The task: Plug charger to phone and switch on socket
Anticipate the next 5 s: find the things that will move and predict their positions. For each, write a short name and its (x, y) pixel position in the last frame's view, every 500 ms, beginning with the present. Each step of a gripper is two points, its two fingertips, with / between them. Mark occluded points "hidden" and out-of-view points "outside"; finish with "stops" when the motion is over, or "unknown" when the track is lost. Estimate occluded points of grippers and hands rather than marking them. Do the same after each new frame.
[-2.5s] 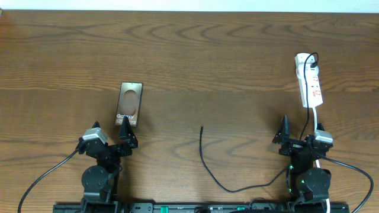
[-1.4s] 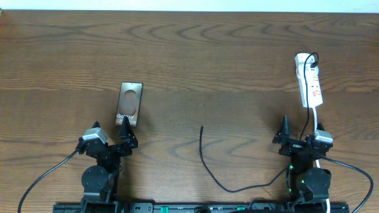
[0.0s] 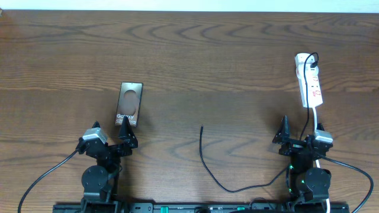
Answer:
robot's left gripper: (100, 124)/(126, 119) (100, 124)/(126, 119) (100, 124)/(126, 119) (99, 123)/(126, 119) (84, 84)/(118, 80) (99, 52)/(130, 54) (114, 74)/(138, 76) (112, 74)/(141, 76) (109, 84)/(137, 84) (114, 95)/(140, 96) (115, 99)/(141, 100)

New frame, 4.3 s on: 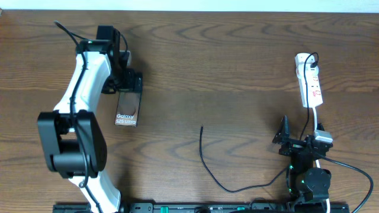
robot's left gripper: (112, 90)/(139, 91) (115, 97)/(141, 98) (116, 99)/(141, 100) (116, 101)/(142, 102) stops

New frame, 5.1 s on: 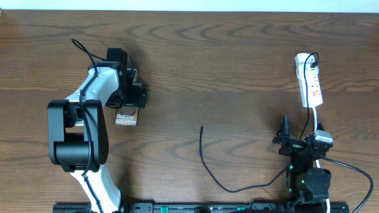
Galaxy S25 Ultra phone: (129, 104) (129, 104) (129, 104) (128, 104) (127, 104) (127, 104) (127, 104) (127, 104) (127, 104) (121, 90) (128, 83)
robot's left gripper: (117, 103)/(142, 105) (117, 103)/(142, 105) (117, 103)/(142, 105) (117, 103)/(142, 105) (120, 103)/(139, 105) (120, 103)/(139, 105) (121, 103)/(138, 105) (121, 103)/(138, 105) (120, 104)/(138, 105) (113, 87)/(133, 88) (120, 84)/(139, 78)

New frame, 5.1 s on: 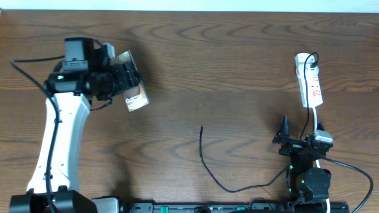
Galaxy S25 Ultra phone: (130, 82) (123, 73) (124, 73) (127, 73) (127, 73) (119, 75) (118, 76) (124, 79) (130, 82) (139, 86) (148, 86)
robot's left gripper: (123, 84)/(140, 76) (122, 81)/(124, 62) (125, 82)/(122, 59) (128, 81)/(123, 57) (128, 81)/(123, 57) (121, 84)/(118, 61) (120, 86)/(117, 63) (118, 87)/(116, 65) (130, 92)/(130, 70) (134, 95)/(135, 73) (146, 95)/(148, 73)
robot's right gripper: (286, 117)/(318, 124) (286, 117)/(318, 124) (286, 117)/(318, 124) (286, 117)/(318, 124) (286, 117)/(318, 124) (288, 115)/(320, 122) (280, 113)/(314, 114) (233, 61)/(255, 47) (204, 58)/(208, 62) (169, 80)/(175, 84) (156, 88)/(164, 91)

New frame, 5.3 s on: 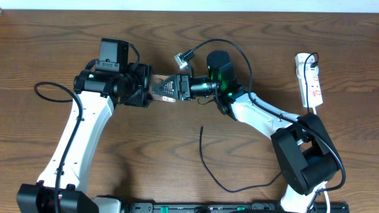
Galaxy S25 Ultra phone: (154, 87) (154, 87) (154, 88) (155, 88) (155, 88) (155, 88) (154, 88) (154, 88) (154, 89) (163, 81) (182, 67)
robot's left gripper: (150, 96)/(153, 74) (151, 96)/(153, 74) (151, 97)/(154, 75) (151, 96)/(154, 75) (151, 96)/(154, 75) (151, 96)/(154, 75) (151, 97)/(154, 75) (150, 97)/(153, 75) (150, 99)/(154, 72) (152, 100)/(157, 72) (150, 82)/(160, 56)
robot's right gripper: (153, 90)/(161, 92) (154, 91)/(160, 91) (156, 92)/(161, 93) (156, 92)/(160, 93) (155, 92)/(159, 92) (156, 92)/(158, 92) (156, 92)/(157, 92) (156, 92)/(156, 92) (156, 93)/(157, 93) (163, 86)/(163, 86) (187, 68)/(187, 69)

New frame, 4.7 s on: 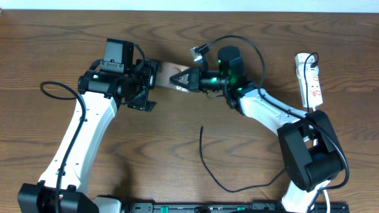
Galaxy S25 Ultra phone: (169, 76) (190, 61) (190, 51) (180, 52) (168, 55) (155, 59) (154, 60) (150, 62) stops
robot's left gripper: (155, 99)/(161, 70) (143, 77)/(154, 53) (136, 67)/(142, 48) (141, 66)/(142, 45) (144, 59)/(144, 38) (144, 57)/(144, 37) (144, 57)/(144, 38) (143, 55)/(142, 40) (144, 52)/(143, 43) (143, 50)/(143, 49) (143, 50)/(143, 49)
robot's right gripper: (172, 79)/(172, 79) (195, 63)/(195, 64) (196, 52)/(196, 53) (172, 61)/(172, 61) (160, 61)/(160, 62) (157, 63)/(157, 64) (156, 64)/(156, 64) (152, 66)/(152, 67) stops

